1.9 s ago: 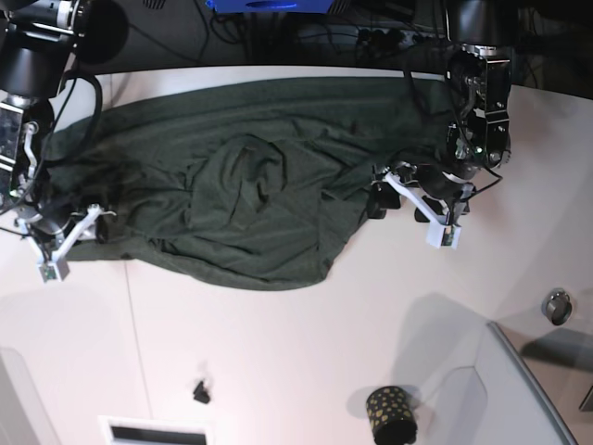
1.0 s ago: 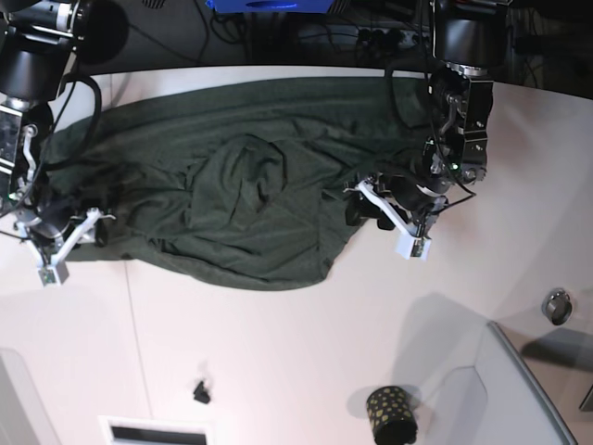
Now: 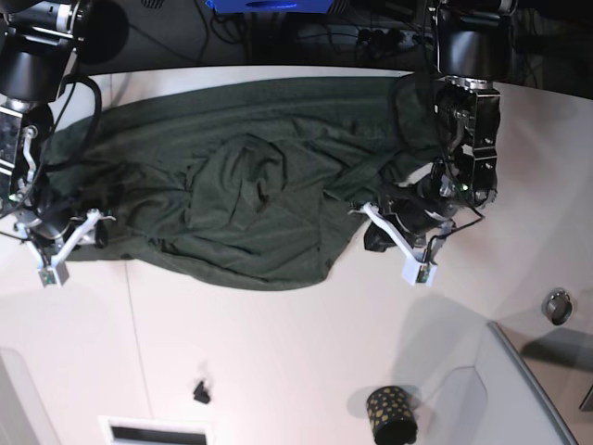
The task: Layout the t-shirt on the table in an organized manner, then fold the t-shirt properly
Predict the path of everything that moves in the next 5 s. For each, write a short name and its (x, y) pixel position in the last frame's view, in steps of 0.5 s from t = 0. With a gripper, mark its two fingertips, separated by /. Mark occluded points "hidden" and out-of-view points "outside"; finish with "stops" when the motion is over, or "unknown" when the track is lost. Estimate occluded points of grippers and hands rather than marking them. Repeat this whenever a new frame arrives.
dark green t-shirt: (246, 176) (246, 176) (246, 176) (247, 177) (248, 180) (250, 184) (250, 188) (250, 193) (251, 197) stops
robot's left gripper: (369, 243)/(368, 243) (372, 239)/(363, 238) (371, 223)/(353, 222) (366, 213)/(359, 213) (369, 235)/(367, 234) (379, 241)/(376, 241) (380, 235)/(378, 234) (382, 256)/(380, 256) (399, 256)/(398, 256) (404, 271)/(404, 271) (437, 311)/(437, 311)
robot's right gripper: (110, 249)/(88, 251) (110, 249)/(87, 251) (110, 249)/(88, 251) (110, 249)/(88, 251) (110, 249)/(88, 251) (162, 212)/(141, 224) (182, 197)/(180, 198) (166, 197)/(165, 198) (157, 198)/(155, 199) (156, 197)/(154, 197) (147, 193)/(145, 194)

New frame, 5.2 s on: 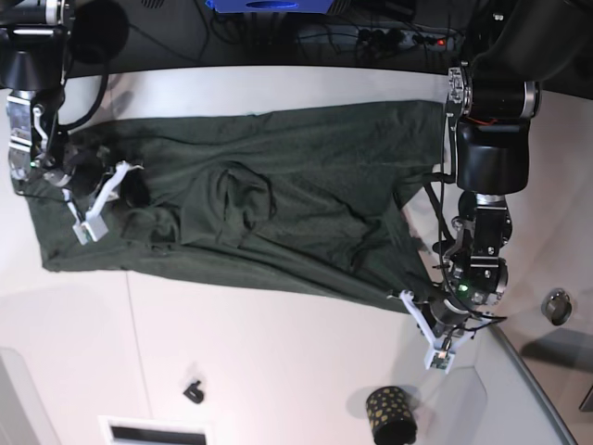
dark green t-shirt: (250, 199) (248, 204) (245, 203) (234, 200) (231, 204) stops
robot's left gripper: (428, 329)/(428, 328) (390, 372)/(390, 372) (403, 365)/(370, 355) (377, 280)/(338, 265) (371, 187)/(371, 187) (367, 210)/(367, 210) (350, 172)/(350, 172) (375, 150)/(375, 150) (394, 156)/(393, 156) (422, 189)/(421, 189) (363, 165)/(363, 165)
robot's right gripper: (142, 192)/(141, 193) (136, 192)/(134, 192) (136, 191)/(135, 192) (127, 192)/(126, 192) (114, 240)/(112, 241) (129, 181)/(104, 192) (68, 188)/(35, 193) (55, 169)/(51, 169) (48, 153)/(44, 153) (39, 175)/(35, 176) (126, 232)/(97, 256)

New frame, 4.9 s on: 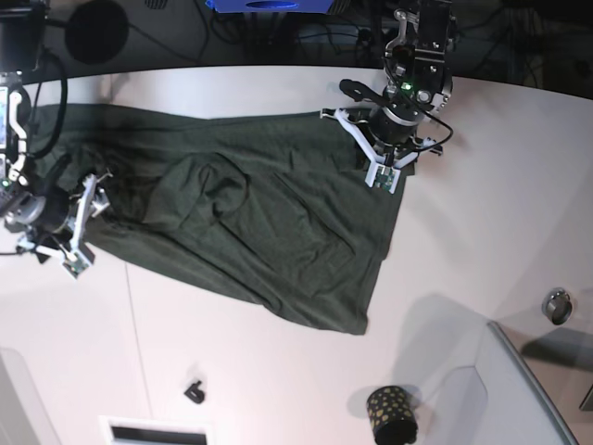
dark green t-shirt: (227, 203) (231, 204) (239, 199) (239, 199) (239, 199) (239, 199) (238, 200) (237, 200) (233, 204) stops
robot's left gripper: (362, 165)/(362, 165) (389, 155)/(389, 155) (404, 145)/(403, 145) (407, 157)/(406, 157) (406, 156)/(406, 156) (405, 152)/(405, 152) (406, 153)/(405, 153) (406, 153)/(405, 153) (412, 153)/(411, 153) (418, 152)/(417, 152) (418, 150)/(417, 149)
robot's right gripper: (122, 226)/(91, 249) (154, 225)/(129, 250) (155, 230)/(130, 255) (150, 242)/(133, 259) (151, 237)/(134, 253) (152, 239)/(148, 243) (146, 247)/(145, 247) (140, 274)/(139, 275) (126, 283)/(125, 284) (130, 299)/(129, 300) (127, 316)/(121, 319)

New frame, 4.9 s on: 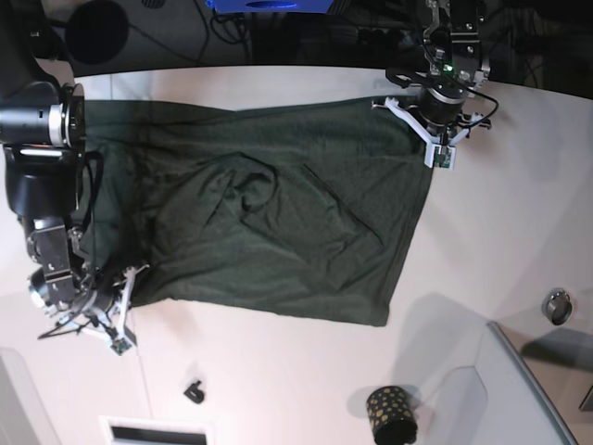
dark green t-shirt: (232, 206) (232, 205) (232, 205) (231, 205) (221, 199) (221, 199) (220, 203) (231, 196) (250, 182) stops
robot's left gripper: (418, 149)/(417, 149) (426, 174)/(426, 174) (421, 185)/(421, 185) (397, 178)/(396, 178) (395, 213)/(395, 212) (388, 198)/(388, 198) (406, 146)/(405, 146) (430, 125)/(430, 125) (462, 107)/(461, 106) (465, 155)/(464, 155) (469, 247)/(452, 247)
robot's right gripper: (132, 310)/(131, 311) (118, 342)/(85, 358) (61, 188)/(61, 188) (54, 144)/(54, 145) (29, 170)/(28, 170) (35, 159)/(35, 159) (52, 149)/(52, 149) (63, 140)/(63, 140) (73, 140)/(73, 140) (43, 186)/(40, 187) (117, 299)/(86, 316)

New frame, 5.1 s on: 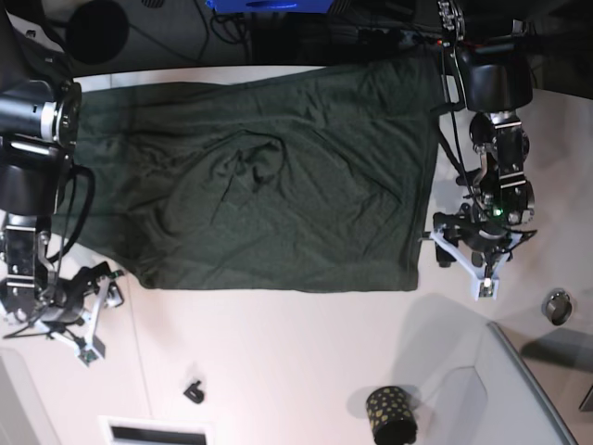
dark green t-shirt: (246, 180) (246, 180) (246, 180) (246, 180) (246, 180) (246, 180) (246, 181) (246, 185) (246, 196) (244, 187) (242, 178)
robot's left gripper: (472, 259)/(443, 260) (416, 290)/(380, 292) (415, 284)/(387, 287) (409, 285)/(407, 285) (410, 291)/(408, 292) (410, 290)/(408, 290) (411, 288)/(409, 288) (411, 291)/(409, 292) (417, 297)/(415, 297) (411, 272)/(409, 272) (419, 241)/(417, 241)
robot's right gripper: (126, 304)/(94, 320) (174, 284)/(143, 297) (184, 272)/(154, 283) (172, 285)/(170, 286) (166, 316)/(164, 317) (177, 292)/(148, 301) (163, 280)/(147, 284) (154, 303)/(152, 303) (150, 312)/(148, 312) (142, 306)/(140, 306) (138, 288)/(136, 289)

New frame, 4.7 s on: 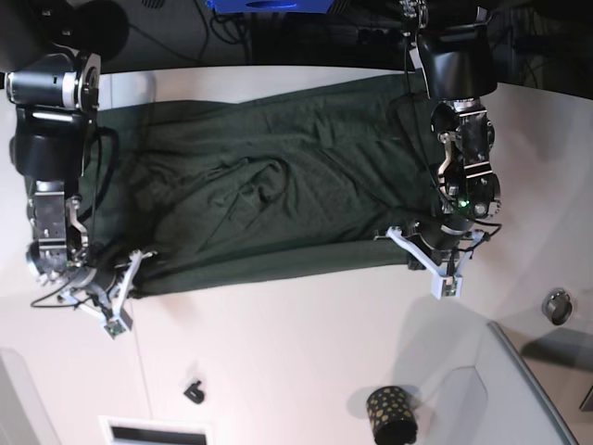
dark green t-shirt: (244, 184) (241, 175) (239, 166) (238, 162) (236, 160) stops
robot's left gripper: (415, 262)/(412, 262) (412, 227)/(410, 227) (418, 208)/(416, 208) (419, 193)/(416, 193) (404, 183)/(402, 182) (406, 165)/(404, 165) (407, 151)/(404, 150) (421, 137)/(394, 131) (382, 182)/(381, 182) (388, 146)/(387, 146) (388, 158)/(387, 158)
robot's right gripper: (141, 295)/(139, 295) (139, 274)/(137, 275) (132, 240)/(131, 241) (133, 217)/(131, 218) (134, 200)/(132, 201) (126, 199)/(124, 200) (131, 189)/(124, 193) (121, 191)/(95, 206) (121, 203)/(120, 203) (109, 188)/(109, 188) (97, 255)/(96, 255)

